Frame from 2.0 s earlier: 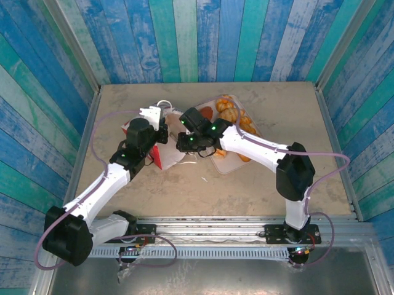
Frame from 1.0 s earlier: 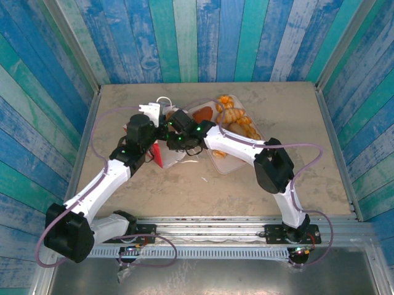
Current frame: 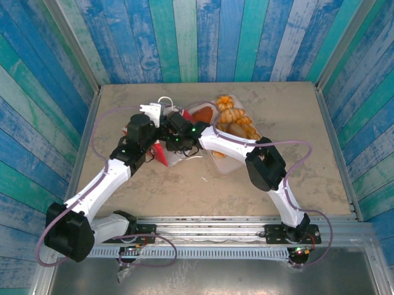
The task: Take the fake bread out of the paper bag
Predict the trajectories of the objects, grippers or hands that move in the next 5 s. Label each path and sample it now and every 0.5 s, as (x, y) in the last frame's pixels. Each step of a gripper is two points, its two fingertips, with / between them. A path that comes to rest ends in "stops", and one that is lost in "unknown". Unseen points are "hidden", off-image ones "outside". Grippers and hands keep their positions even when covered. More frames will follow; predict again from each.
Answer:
yellow fake bread: hidden hidden (164, 122) (171, 122) (179, 123) (198, 130) (226, 144) (232, 152) (224, 152) (230, 156) (231, 157)
white-tipped metal tongs: (165, 136) (166, 135) (172, 139) (184, 144) (196, 149) (215, 159) (239, 174) (244, 179) (238, 178) (243, 182) (245, 178)
robot's right gripper: (168, 145)/(175, 146) (171, 145)/(175, 145) (174, 148)/(178, 149) (186, 156)/(190, 156) (196, 162)/(199, 162) (218, 169)/(221, 169) (243, 184)/(246, 185) (246, 189)/(249, 190) (238, 186)/(241, 188) (243, 189)/(246, 191) (245, 186)/(251, 190)

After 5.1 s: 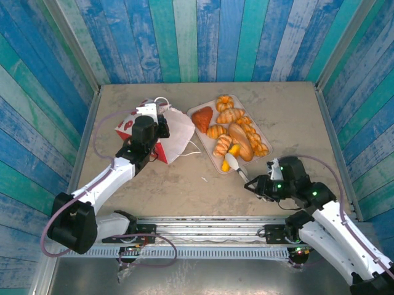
yellow fake bread: (231, 157) (230, 157) (230, 157) (231, 157) (230, 157) (230, 158) (231, 158) (231, 147) (228, 144) (229, 148) (231, 151)
white-tipped metal tongs: (245, 177) (249, 175) (246, 171) (241, 170) (238, 169) (238, 168) (241, 170) (244, 168) (241, 165) (243, 169) (247, 174)
robot's right gripper: (246, 186)/(252, 190) (252, 182)/(259, 185) (243, 178)/(251, 180) (237, 178)/(246, 179) (235, 178)/(244, 179) (234, 176)/(243, 177) (238, 178)/(244, 179) (242, 176)/(247, 177) (239, 173)/(244, 175) (241, 178)/(247, 181) (245, 185)/(253, 188)

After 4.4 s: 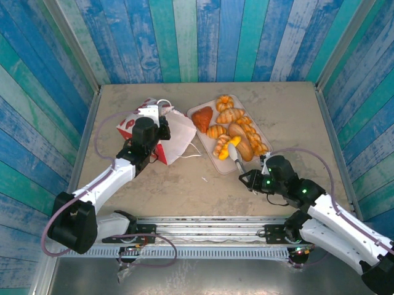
red and white paper bag: (156, 131) (157, 131) (157, 131) (157, 131) (158, 130) (162, 126) (162, 122) stops
yellow fake bread: (229, 147) (230, 151) (232, 153) stops
white-tipped metal tongs: (242, 168) (246, 173) (251, 177) (251, 175) (254, 169) (266, 156) (276, 147) (283, 141) (286, 141) (286, 141) (289, 143)
robot's left gripper: (164, 118)/(165, 118) (164, 118)/(165, 118) (165, 117)/(165, 117) (165, 117)/(165, 117) (165, 117)/(165, 117) (160, 107)/(162, 107) (142, 105)/(144, 103) (141, 104)/(141, 102) (141, 107)/(142, 101) (138, 112)/(144, 95) (126, 111)/(134, 95)
robot's right gripper: (240, 177)/(245, 179) (245, 185)/(252, 188) (248, 186)/(256, 189) (250, 182)/(257, 184) (250, 179)/(257, 181) (260, 166)/(268, 168) (273, 155)/(281, 157) (278, 149)/(286, 151) (279, 148)/(288, 150) (282, 148)/(290, 150) (285, 149)/(293, 151)

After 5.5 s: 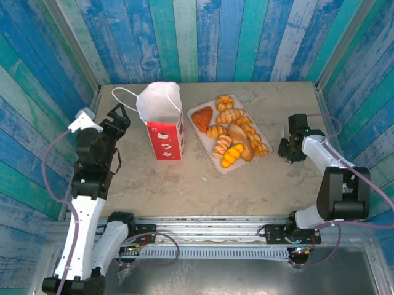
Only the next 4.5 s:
robot's left gripper: (108, 119)/(121, 105) (99, 128)/(114, 113) (93, 136)/(109, 120) (100, 158)/(116, 143) (105, 154)/(124, 143) (117, 142)/(138, 137) (119, 132)/(139, 128) stops
robot's right gripper: (283, 153)/(292, 155) (281, 161)/(293, 165) (282, 152)/(303, 159) (290, 136)/(314, 145) (293, 137)/(317, 144) (291, 135)/(314, 141) (284, 136)/(306, 141) (272, 133)/(294, 134) stops

